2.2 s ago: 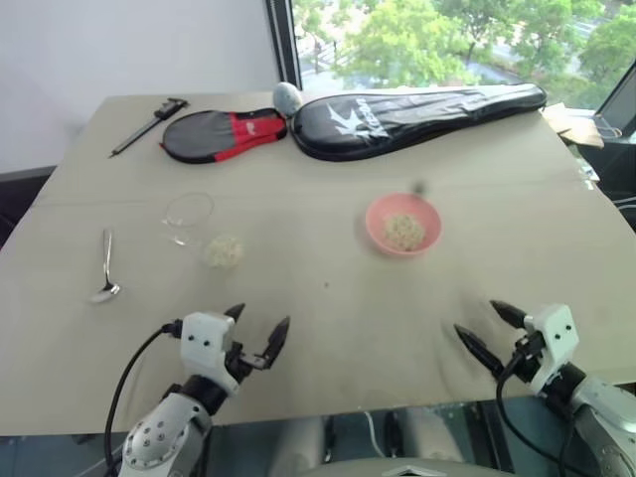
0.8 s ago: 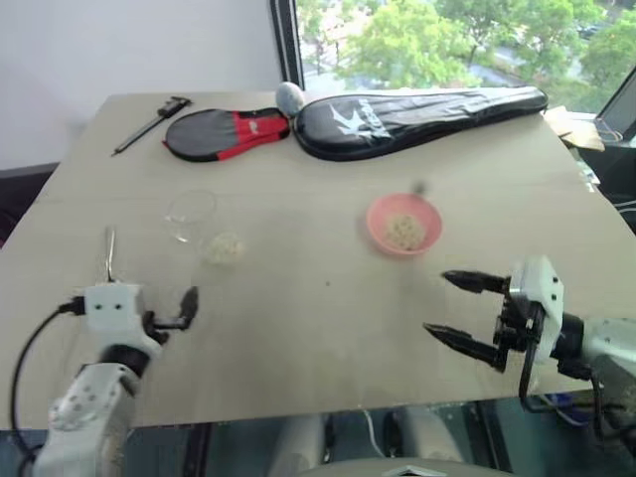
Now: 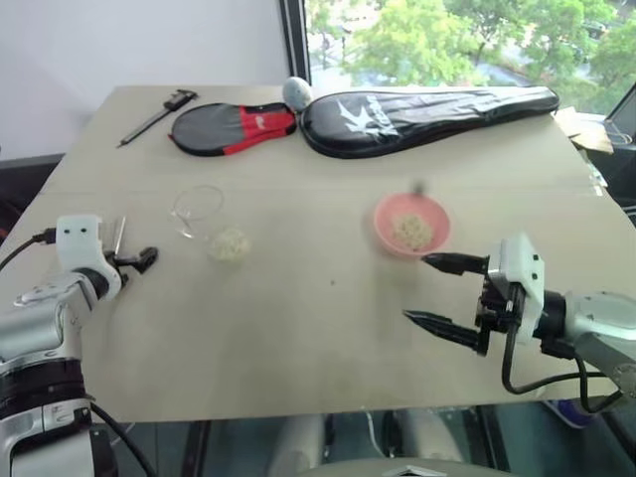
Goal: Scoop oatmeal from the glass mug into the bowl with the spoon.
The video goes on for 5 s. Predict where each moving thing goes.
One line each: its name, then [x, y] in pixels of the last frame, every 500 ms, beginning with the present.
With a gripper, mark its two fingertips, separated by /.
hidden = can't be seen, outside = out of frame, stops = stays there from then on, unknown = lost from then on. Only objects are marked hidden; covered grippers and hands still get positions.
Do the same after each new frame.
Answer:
metal spoon: [109, 267] [107, 267] [48, 186] [193, 151] [329, 150] [355, 166] [362, 165] [386, 162] [409, 158] [422, 155] [415, 140]
glass mug: [206, 229] [206, 229] [206, 229] [206, 229] [206, 229] [206, 229] [206, 229] [206, 229] [206, 229] [215, 226] [255, 221]
left gripper: [97, 254]/[156, 250] [101, 259]/[122, 257] [43, 183]/[53, 182] [191, 148]/[198, 152] [328, 148]/[332, 155] [352, 166]/[356, 172] [331, 166]/[340, 178] [230, 188]/[250, 198] [130, 211]/[160, 219] [170, 207]/[186, 213] [226, 196]/[233, 202]
right gripper: [402, 312]/[420, 257] [407, 313]/[426, 260] [410, 295]/[430, 244] [391, 196]/[417, 167] [365, 128]/[401, 118] [354, 132]/[391, 127] [369, 132]/[389, 129] [397, 131]/[411, 128] [425, 130]/[433, 127] [439, 126]/[447, 123] [432, 109]/[439, 106]

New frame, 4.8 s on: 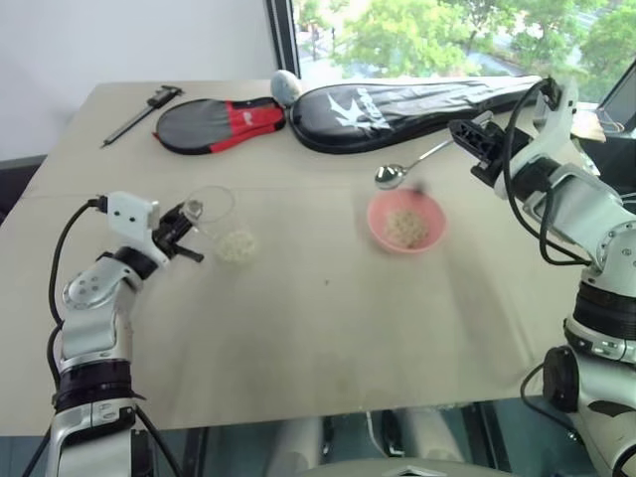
metal spoon: [430, 153] [392, 119] [362, 175] [350, 199] [366, 183] [386, 169] [394, 157] [396, 150] [396, 147] [405, 153] [429, 153]
glass mug: [223, 225] [303, 215] [337, 203] [335, 206] [342, 202] [347, 201] [346, 199] [345, 198] [351, 191] stops
left gripper: [192, 203]/[199, 208] [277, 187]/[283, 193] [320, 176]/[324, 182] [326, 173]/[330, 179] [328, 172]/[332, 178] [330, 170]/[334, 176] [328, 168]/[332, 174] [324, 167]/[329, 173] [329, 162]/[334, 168] stops
right gripper: [448, 125]/[455, 122] [407, 84]/[414, 81] [360, 149]/[367, 145] [345, 179]/[352, 174] [375, 152]/[382, 148] [398, 140]/[405, 136] [410, 127]/[417, 123] [418, 119]/[425, 114] [420, 119]/[426, 114] [433, 129]/[439, 124] [458, 136]/[463, 130]

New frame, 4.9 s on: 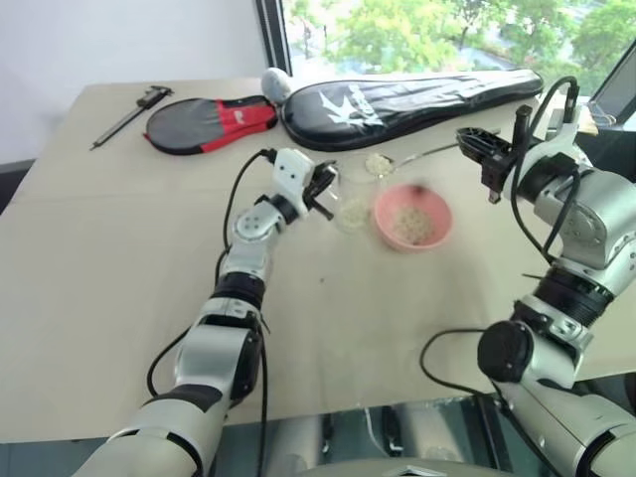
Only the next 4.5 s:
metal spoon: [427, 153] [436, 151] [463, 181] [450, 183] [438, 182] [385, 129] [359, 192] [356, 196] [353, 200] [351, 204]
glass mug: [355, 193] [354, 194] [337, 183] [330, 185] [328, 194] [340, 204] [341, 210] stops
left gripper: [333, 164]/[337, 170] [330, 165]/[334, 171] [313, 158]/[318, 164] [305, 160]/[310, 166] [302, 169]/[307, 175] [316, 180]/[320, 187] [318, 182]/[323, 190] [304, 211]/[315, 224] [290, 241]/[307, 258] [266, 275]/[299, 305]
right gripper: [456, 136]/[461, 130] [465, 136]/[470, 129] [490, 164]/[494, 158] [462, 159]/[467, 154] [438, 157]/[445, 152] [396, 95]/[403, 91] [363, 143]/[372, 139] [399, 202]/[413, 193] [436, 262]/[455, 248] [468, 329]/[501, 301]

